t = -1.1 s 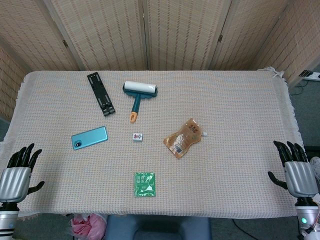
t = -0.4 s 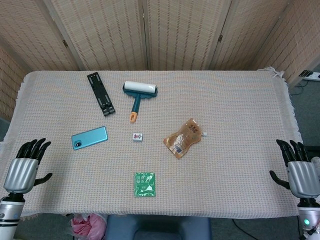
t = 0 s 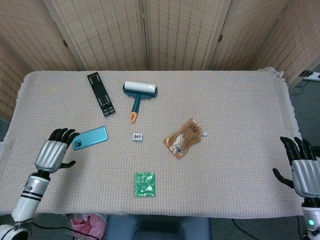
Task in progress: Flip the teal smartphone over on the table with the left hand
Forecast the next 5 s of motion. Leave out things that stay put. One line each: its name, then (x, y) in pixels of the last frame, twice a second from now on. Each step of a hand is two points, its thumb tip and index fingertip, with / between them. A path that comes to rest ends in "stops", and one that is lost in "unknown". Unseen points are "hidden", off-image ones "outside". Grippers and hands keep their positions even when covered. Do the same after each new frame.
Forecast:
left hand: (74, 162)/(78, 134) (86, 151)/(89, 127) (87, 149)/(90, 128) (88, 149)/(90, 128) (87, 148)/(90, 128) (87, 147)/(90, 127) (87, 147)/(89, 128) (86, 144)/(89, 130) (83, 135)/(87, 127) (77, 127)/(80, 120) (63, 139)/(61, 117)
right hand: (274, 170)/(281, 137) (274, 170)/(281, 137) (274, 170)/(280, 137) (276, 171)/(283, 139) (277, 171)/(284, 139) (278, 172)/(285, 140) (279, 173)/(287, 140) (279, 173)/(287, 141) (280, 174)/(288, 141) (280, 174)/(288, 141) (277, 172)/(284, 139)

